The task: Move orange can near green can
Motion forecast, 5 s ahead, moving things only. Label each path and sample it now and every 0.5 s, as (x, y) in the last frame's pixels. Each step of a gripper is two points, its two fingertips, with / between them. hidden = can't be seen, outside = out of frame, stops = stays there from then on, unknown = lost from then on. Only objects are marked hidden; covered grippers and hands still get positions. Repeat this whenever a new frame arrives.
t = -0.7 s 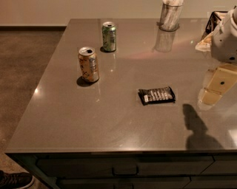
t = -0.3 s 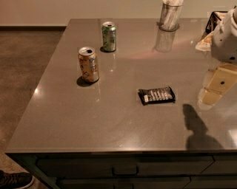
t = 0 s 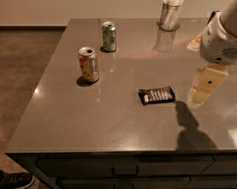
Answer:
orange can: (89, 65) (89, 65) (89, 65) (89, 65) (89, 65) (89, 65) (89, 65) (89, 64) (95, 59) (106, 51) (116, 44)
robot gripper: (193, 105)/(189, 47) (165, 100)/(168, 50) (137, 93)/(146, 49) (113, 85)/(128, 45) (97, 80)/(114, 44) (85, 78)/(102, 45) (76, 76)/(93, 45) (79, 69)/(87, 53) (86, 60)/(91, 50) (96, 51)/(102, 41) (106, 44)/(112, 35)

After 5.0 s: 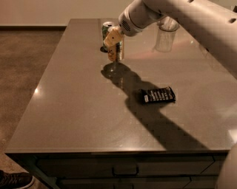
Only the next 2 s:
robot gripper: (106, 44)/(112, 35) (109, 42)/(114, 33) (110, 43)/(115, 34) (110, 45)/(115, 36) (111, 45)/(116, 37)

